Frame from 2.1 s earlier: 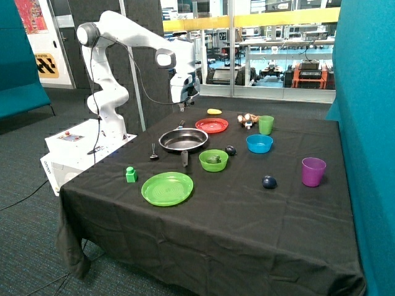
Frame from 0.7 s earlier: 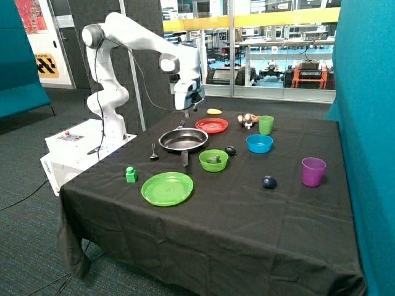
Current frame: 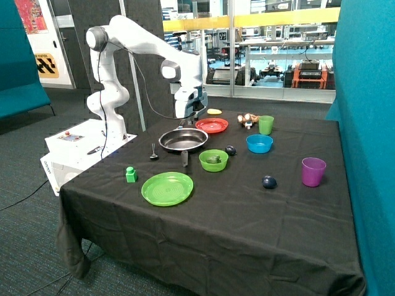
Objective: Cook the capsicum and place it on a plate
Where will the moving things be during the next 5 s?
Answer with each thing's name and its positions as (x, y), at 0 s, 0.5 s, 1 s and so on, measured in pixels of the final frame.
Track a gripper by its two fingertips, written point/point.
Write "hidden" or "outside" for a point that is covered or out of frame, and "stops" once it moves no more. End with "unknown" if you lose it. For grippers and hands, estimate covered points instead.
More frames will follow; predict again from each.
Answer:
gripper: (192, 124)/(196, 121) (195, 128)/(198, 125) (197, 132)/(202, 129) (201, 138)/(206, 134) (205, 143)/(210, 138) (205, 147)/(212, 140) (205, 150)/(211, 143) (206, 154)/(212, 147) (208, 156)/(214, 149) (209, 158)/(215, 151) (210, 159)/(216, 152)

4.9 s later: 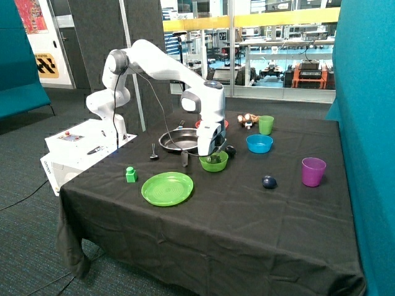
green capsicum: (214, 160) (214, 160) (214, 160) (214, 160) (214, 160) (215, 159) (215, 151) (211, 138) (199, 124) (191, 118) (188, 120)
gripper: (210, 159)/(215, 152) (211, 160)/(216, 153) (211, 162)/(216, 155) (211, 163)/(216, 156) (212, 163)/(215, 158) (213, 162)/(216, 157) (214, 153)/(217, 149) (209, 139)/(213, 135) (197, 126)/(201, 123) (189, 119)/(193, 116) (186, 122)/(190, 119)

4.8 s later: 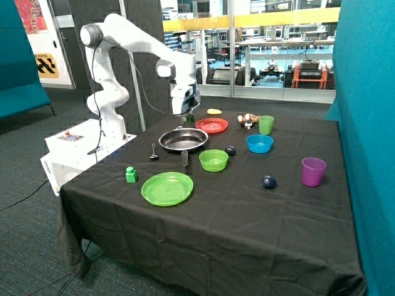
green capsicum: (189, 118) (186, 124) (186, 130) (185, 136) (185, 140) stops
gripper: (187, 120)/(191, 117) (185, 126)/(189, 123) (183, 133)/(188, 130) (183, 138)/(187, 135) (182, 141)/(187, 138) (183, 142)/(187, 138) (183, 142)/(188, 137) (182, 139)/(188, 134) (181, 133)/(188, 127) (182, 125)/(189, 119) (185, 116)/(191, 110)

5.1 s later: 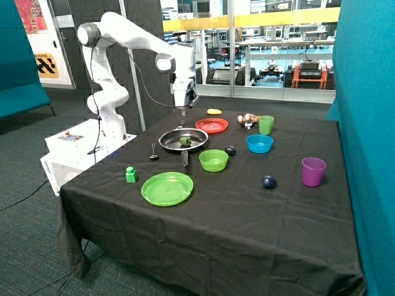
gripper: (186, 115)/(191, 109) (190, 112)/(196, 106) (190, 112)/(197, 107) (186, 114)/(193, 108) (180, 118)/(189, 112) (179, 122)/(187, 116) (179, 126)/(187, 120) (179, 131)/(187, 125) (180, 135)/(188, 129) (180, 139)/(188, 132) (181, 141)/(189, 134)

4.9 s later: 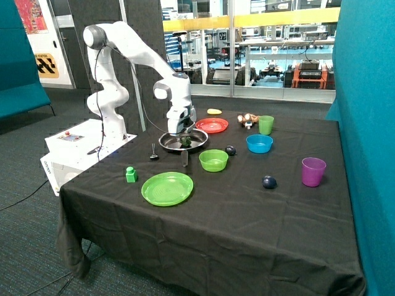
green capsicum: (185, 141) (185, 141) (185, 141) (185, 141) (185, 141) (186, 140) (188, 135) (191, 129) (194, 123) (198, 118) (203, 112)
gripper: (181, 140)/(189, 134) (182, 142)/(190, 135) (182, 144)/(190, 137) (183, 145)/(190, 139) (183, 145)/(190, 140) (184, 144)/(189, 141) (185, 142)/(189, 138) (189, 133)/(193, 130) (196, 125)/(198, 121) (201, 119)/(203, 116) (206, 114)/(207, 111)

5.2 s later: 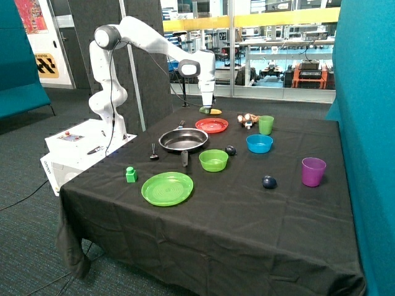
green capsicum: (205, 110) (209, 109) (211, 112) (211, 117) (211, 120) (212, 122) stops
gripper: (208, 112)/(208, 109) (212, 110)/(210, 107) (215, 113)/(214, 110) (215, 119)/(214, 116) (215, 122)/(214, 119) (215, 124)/(214, 121) (216, 124)/(215, 121) (217, 125)/(215, 120) (217, 121)/(214, 116) (215, 116)/(212, 111) (212, 113)/(210, 109)

